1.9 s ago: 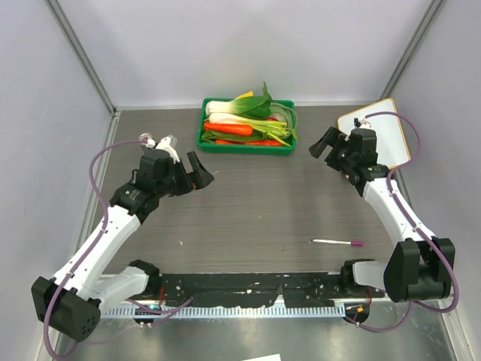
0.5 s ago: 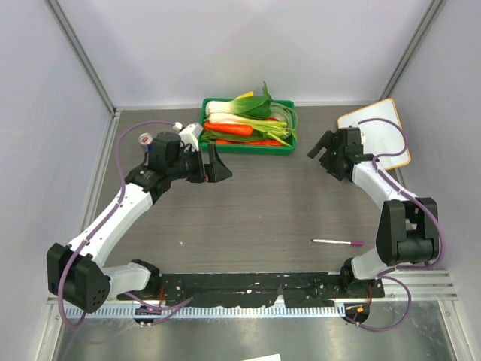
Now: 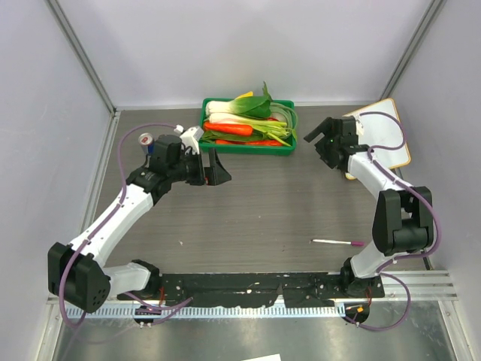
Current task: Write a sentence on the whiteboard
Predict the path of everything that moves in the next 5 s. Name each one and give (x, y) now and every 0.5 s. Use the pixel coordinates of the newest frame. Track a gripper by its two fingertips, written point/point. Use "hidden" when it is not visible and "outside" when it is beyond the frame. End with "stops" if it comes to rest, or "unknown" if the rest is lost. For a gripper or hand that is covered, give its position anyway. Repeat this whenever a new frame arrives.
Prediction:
orange-framed whiteboard: (372, 139) (372, 139) (372, 139) (372, 139) (373, 138) (368, 129) (364, 132) (353, 140) (349, 155) (334, 165) (309, 168)
robot's right gripper: (306, 139)/(322, 157) (304, 138)/(321, 154) (318, 152)/(330, 164) (330, 165)/(340, 175) (338, 165)/(346, 174) (346, 167)/(347, 169) (345, 171)/(347, 173) (337, 182)/(340, 184) (335, 198)/(337, 201) (331, 213)/(334, 215) (316, 217)/(319, 219)

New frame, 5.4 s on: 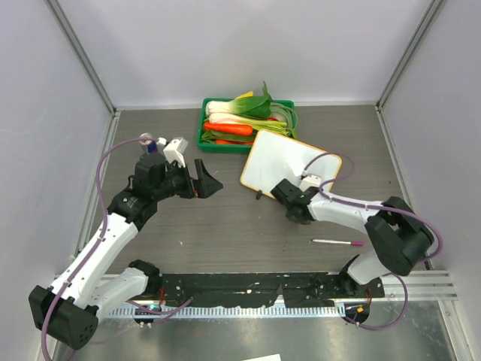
orange-framed whiteboard: (291, 170) (246, 173) (228, 174) stops
white marker with magenta cap: (337, 242) (337, 242) (337, 242) (337, 242) (337, 242) (337, 242) (337, 242) (337, 242) (337, 239) (336, 234) (317, 225)
robot's left gripper: (201, 183)/(222, 184) (194, 182)/(216, 184) (191, 180)/(214, 182) (191, 178)/(215, 180) (196, 178)/(219, 181) (205, 182)/(227, 185) (247, 184)/(267, 197) (300, 212)/(313, 235) (313, 229)/(321, 251) (321, 236)/(321, 237) (303, 238)/(303, 238)
robot's right gripper: (296, 217)/(300, 218) (253, 214)/(257, 214) (252, 214)/(256, 213) (250, 221)/(273, 215) (257, 201)/(285, 195) (296, 176)/(322, 181) (311, 183)/(335, 193) (328, 190)/(348, 205) (327, 193)/(343, 209) (329, 192)/(345, 209) (330, 187)/(347, 205)

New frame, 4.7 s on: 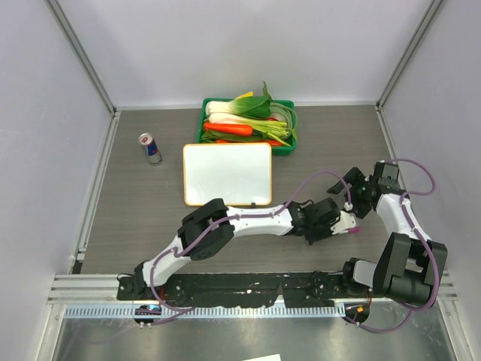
white marker with magenta cap: (334, 235) (301, 216) (261, 185) (220, 156) (218, 153) (226, 152) (226, 158) (226, 163) (226, 166) (226, 167) (231, 168)
robot's left gripper: (318, 237)/(319, 238) (286, 231)/(286, 231) (246, 192)/(246, 192) (209, 178)/(210, 178) (210, 169)/(210, 169) (216, 171)/(216, 171) (215, 177)/(216, 177) (215, 182)/(215, 182) stops
robot's right gripper: (329, 192)/(345, 209) (332, 180)/(349, 197) (310, 155)/(330, 167) (253, 163)/(268, 165) (240, 162)/(246, 159) (224, 159)/(226, 157) (218, 166)/(218, 164) (218, 170)/(218, 168) (217, 175)/(217, 174) (217, 177)/(217, 177) (218, 178)/(218, 178)

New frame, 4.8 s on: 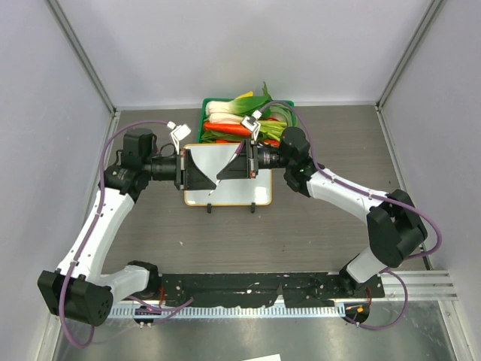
orange-framed whiteboard: (228, 174) (228, 174) (228, 174) (228, 174) (228, 174) (228, 174) (230, 175) (235, 180) (243, 196) (253, 213) (256, 217)
white marker with magenta cap: (226, 168) (242, 170) (263, 169) (284, 165) (287, 165) (290, 165) (291, 165) (293, 165) (297, 175) (302, 188) (302, 189)
robot's left gripper: (215, 185)/(215, 185) (209, 186)/(219, 188) (197, 197)/(214, 196) (192, 213)/(215, 213) (198, 216)/(217, 217) (203, 211)/(215, 212) (208, 208)/(211, 208) (213, 214)/(216, 215) (225, 235)/(228, 235) (234, 252)/(237, 252) (231, 261)/(252, 261)
robot's right gripper: (217, 178)/(217, 177) (225, 183)/(226, 183) (254, 173)/(256, 173) (273, 169)/(275, 170) (277, 169)/(279, 170) (279, 168)/(281, 169) (279, 168)/(281, 170) (281, 167)/(283, 168) (286, 177)/(287, 178) (290, 190)/(292, 190) (290, 191)/(292, 192)

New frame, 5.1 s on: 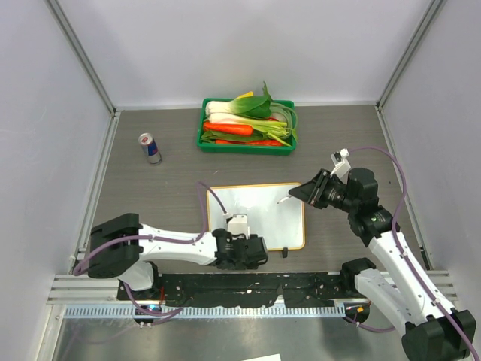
white marker with magenta cap: (302, 189) (301, 190) (303, 196) (301, 196) (298, 191) (298, 188) (298, 186) (296, 184) stops
robot's left gripper: (231, 261)/(252, 261) (233, 252)/(258, 253) (225, 246)/(252, 250) (220, 225)/(246, 227) (215, 209)/(238, 209) (184, 200)/(200, 189) (186, 211)/(197, 197) (196, 213)/(208, 201) (200, 216)/(212, 207) (209, 210)/(216, 207) (214, 213)/(216, 213)
robot's right gripper: (290, 191)/(292, 192) (290, 192)/(292, 193) (291, 202)/(294, 202) (289, 199)/(291, 200) (287, 193)/(289, 194) (286, 191)/(288, 191) (286, 189)/(288, 189) (285, 186)/(287, 187) stops

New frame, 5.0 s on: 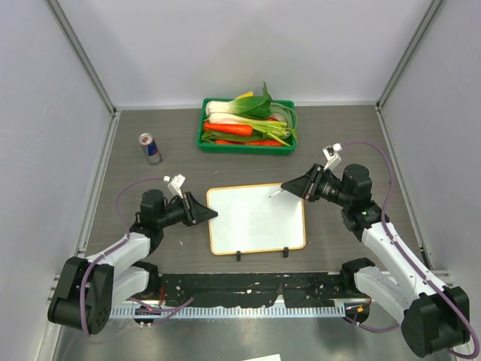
white marker with magenta cap: (293, 183) (283, 188) (268, 192) (257, 191) (248, 189) (244, 188) (239, 190) (238, 188) (238, 188) (238, 190) (238, 194)
robot's right gripper: (282, 186)/(284, 186) (270, 194)/(272, 194) (256, 196)/(258, 196) (247, 193)/(249, 192) (234, 195)/(237, 194) (234, 192)/(237, 191) (227, 196)/(230, 194) (225, 194)/(229, 192) (226, 192)/(230, 191) (226, 195)/(230, 193) (226, 203)/(229, 201)

